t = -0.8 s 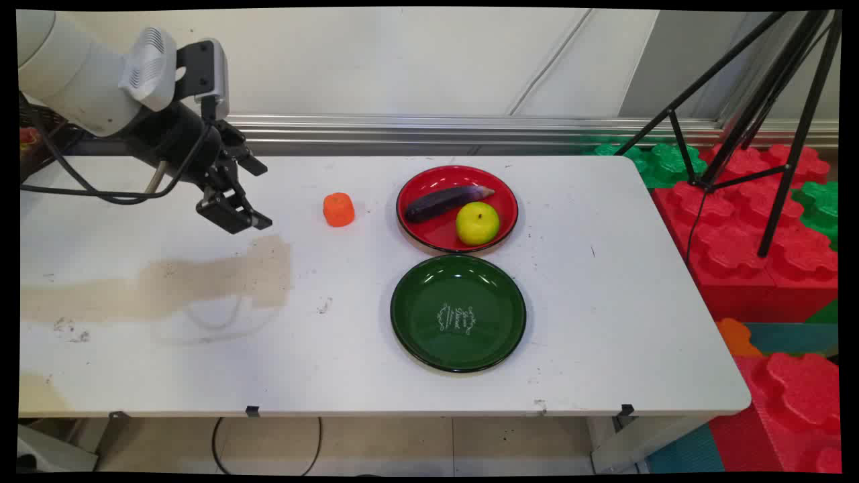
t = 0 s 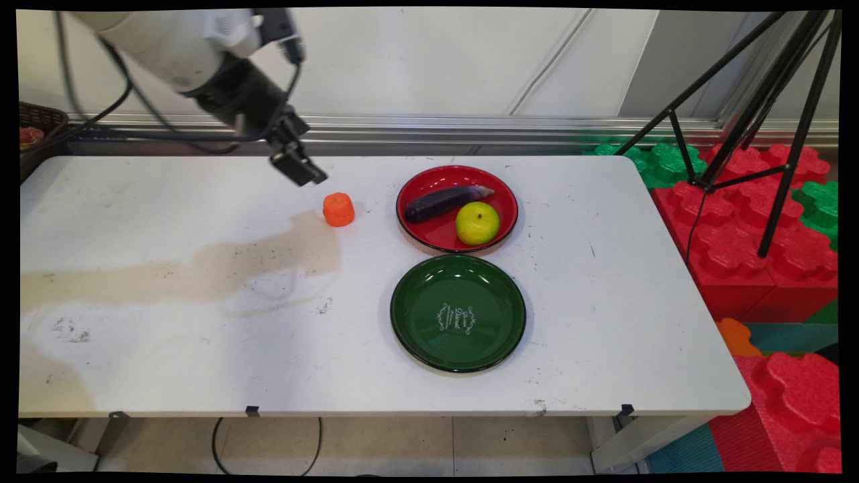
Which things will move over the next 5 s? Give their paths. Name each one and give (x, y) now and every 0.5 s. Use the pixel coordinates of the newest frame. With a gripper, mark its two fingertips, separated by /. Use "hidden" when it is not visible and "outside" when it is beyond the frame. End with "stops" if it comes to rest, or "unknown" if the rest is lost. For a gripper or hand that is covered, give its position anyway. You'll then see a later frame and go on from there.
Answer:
purple eggplant: (446, 203) (446, 203) (446, 203) (446, 203) (446, 203) (446, 199) (441, 182) (431, 166) (391, 166) (346, 197) (313, 232)
black robot gripper: (323, 178)/(307, 130) (365, 172)/(352, 136) (403, 174)/(393, 148) (435, 194)/(425, 171) (446, 204)/(437, 184) (453, 207)/(445, 190) (448, 189)/(441, 173) (438, 171)/(431, 156) (397, 173)/(389, 157) (352, 205)/(343, 187) (320, 243)/(312, 223)

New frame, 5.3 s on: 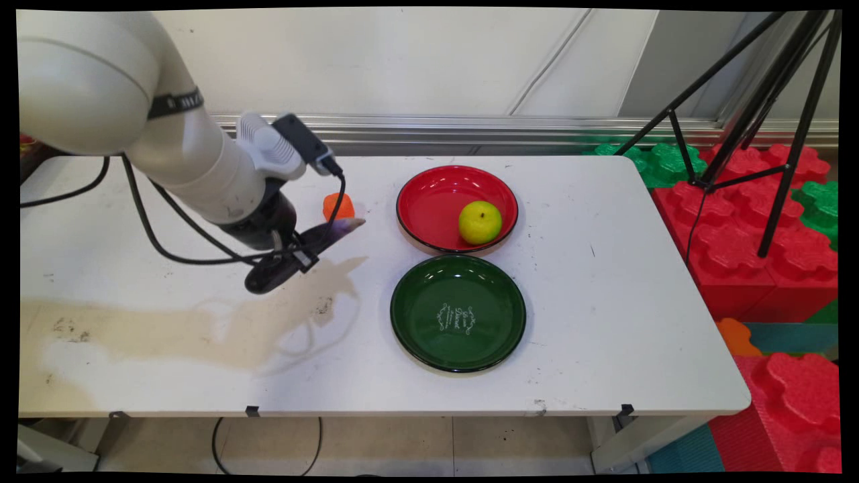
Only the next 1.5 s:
purple eggplant: (301, 254) (308, 275) (317, 290) (322, 301)
black robot gripper: (310, 266)/(302, 246) (317, 286)/(311, 265) (327, 301)/(320, 280) (336, 314)/(322, 284)

